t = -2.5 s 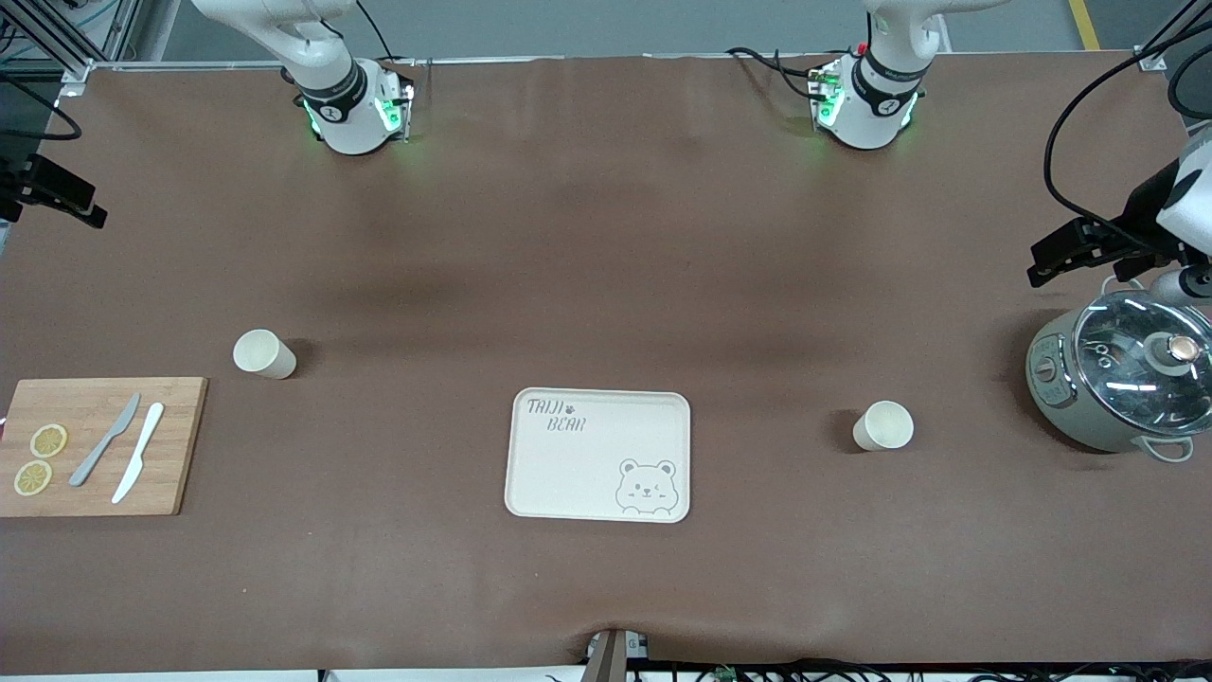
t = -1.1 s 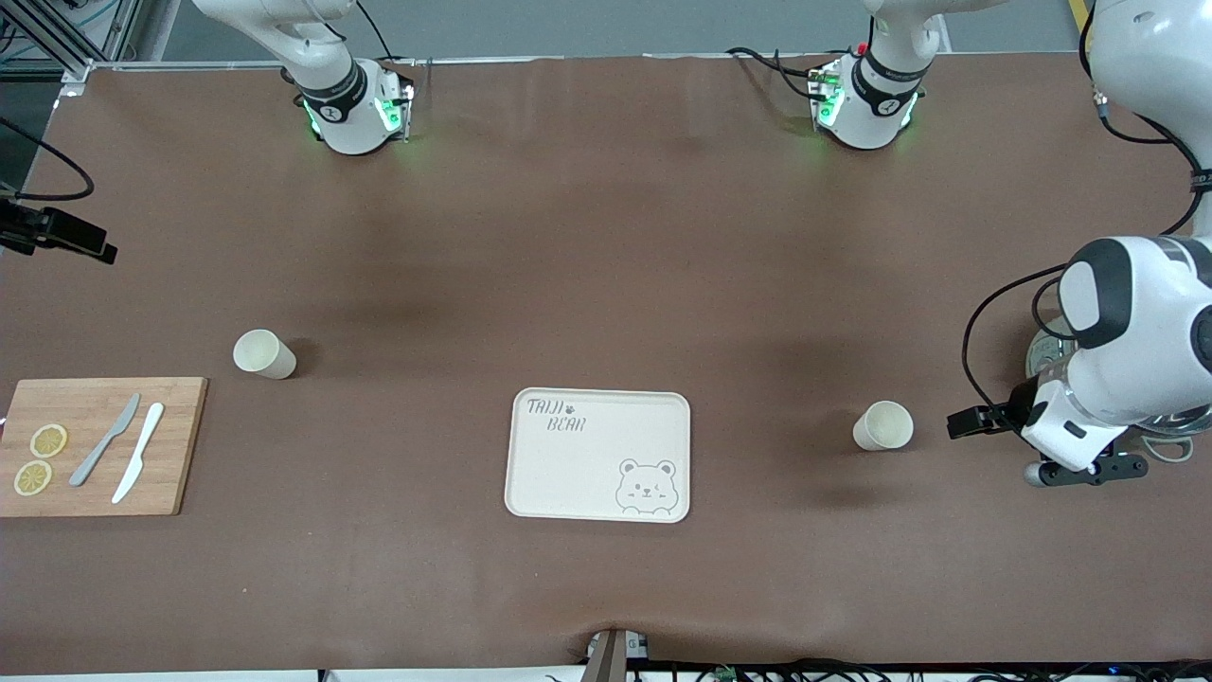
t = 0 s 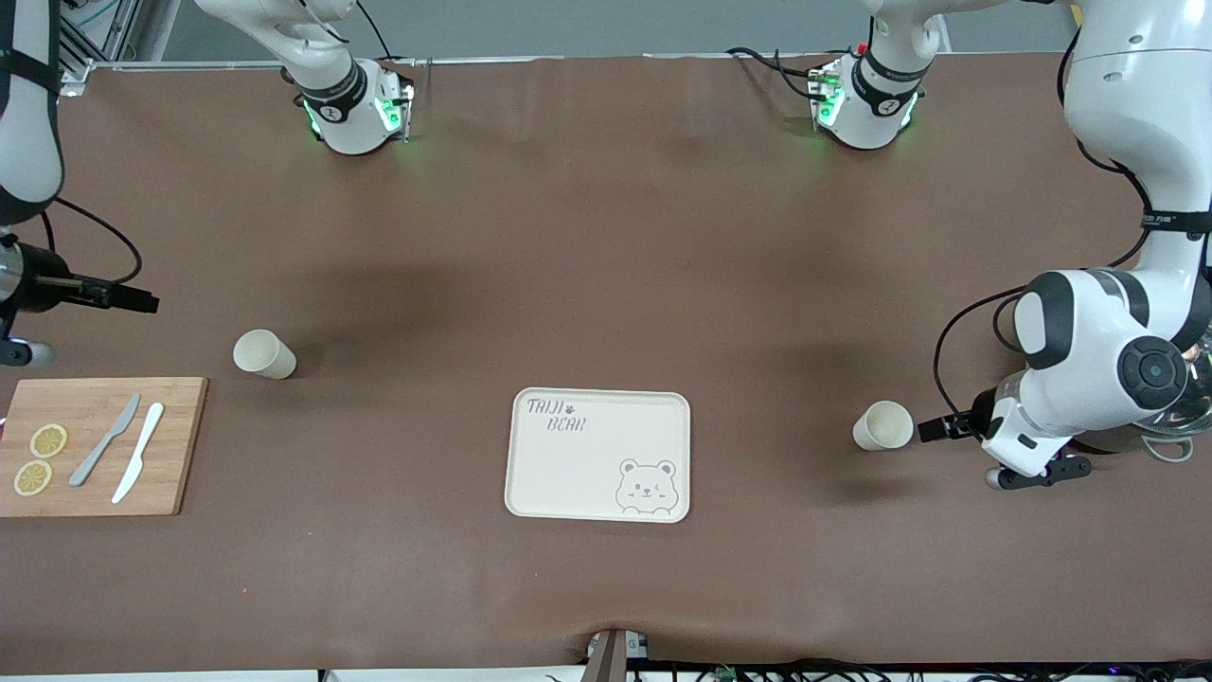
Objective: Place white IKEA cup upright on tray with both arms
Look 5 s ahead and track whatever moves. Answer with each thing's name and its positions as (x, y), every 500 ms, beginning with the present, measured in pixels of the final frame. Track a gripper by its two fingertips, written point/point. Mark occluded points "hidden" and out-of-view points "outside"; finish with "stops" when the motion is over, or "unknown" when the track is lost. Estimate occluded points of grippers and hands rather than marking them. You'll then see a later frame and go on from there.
white cup: (265, 354) (265, 354) (265, 354) (265, 354) (263, 354) (248, 352) (241, 352) (286, 361) (330, 371) (402, 390) (483, 412)
white cup: (882, 426) (882, 426) (882, 426) (879, 429) (849, 447) (799, 448) (750, 448) (715, 440) (679, 432) (651, 431) (651, 438)
robot's left gripper: (924, 436)/(976, 427) (898, 430)/(950, 422) (882, 420)/(922, 415) (892, 428)/(896, 427) (866, 453)/(868, 453) (823, 456)/(825, 455) (762, 447)/(764, 447) (735, 436)/(737, 436) (698, 429)/(700, 429) (667, 432)/(668, 432) (647, 437)/(682, 431)
robot's right gripper: (89, 294)/(153, 305) (148, 313)/(201, 324) (190, 321)/(238, 332) (209, 333)/(246, 342) (239, 342)/(250, 345) (243, 345)/(245, 346) (207, 345)/(209, 346) (221, 354)/(223, 355) (289, 361)/(291, 362) (384, 377)/(386, 378) (470, 397)/(472, 398)

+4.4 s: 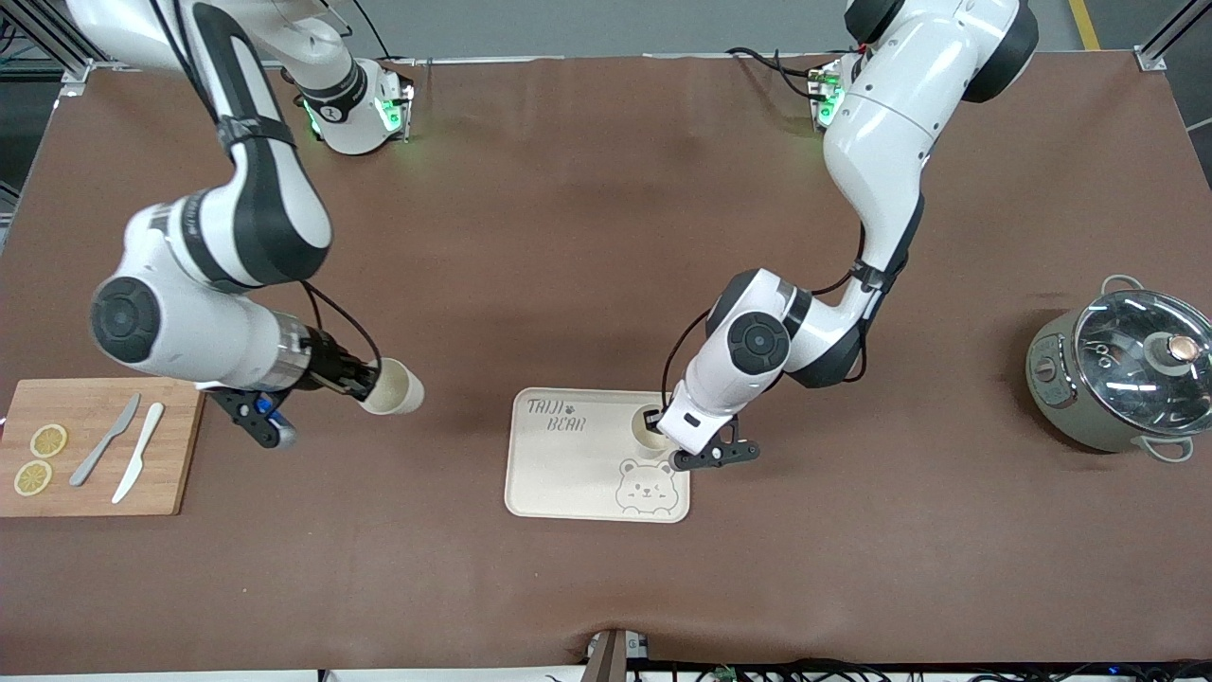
white cup: (390, 386) (475, 411) (532, 417) stops
robot's left gripper: (667, 432)/(669, 432) (650, 435)/(680, 431) (693, 442)/(748, 428) (866, 402)/(933, 387) (1021, 369)/(1096, 362) (1083, 334)/(1165, 333) (1097, 261)/(1185, 260) (1054, 232)/(1140, 230) (1054, 226)/(1141, 224) (1047, 217)/(1135, 216) (1047, 209)/(1134, 208)
robot's right gripper: (371, 372)/(372, 373) (460, 395)/(461, 397) (519, 405)/(520, 406) (526, 406)/(528, 407) (519, 407)/(528, 417) (502, 391)/(535, 427) (444, 372)/(484, 414) (374, 330)/(414, 371) (264, 297)/(316, 328) (118, 283)/(185, 294) (17, 254)/(90, 255)

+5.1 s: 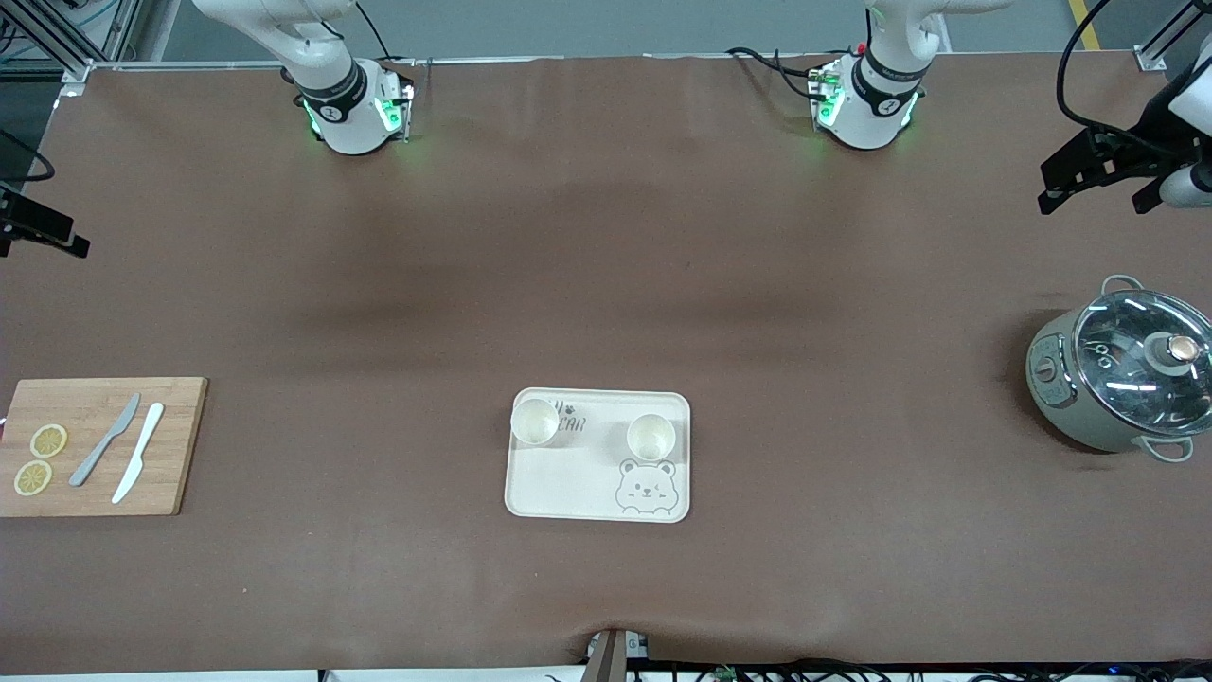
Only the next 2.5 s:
robot's right gripper: (12, 250)/(86, 251) (31, 237)/(107, 233) stops

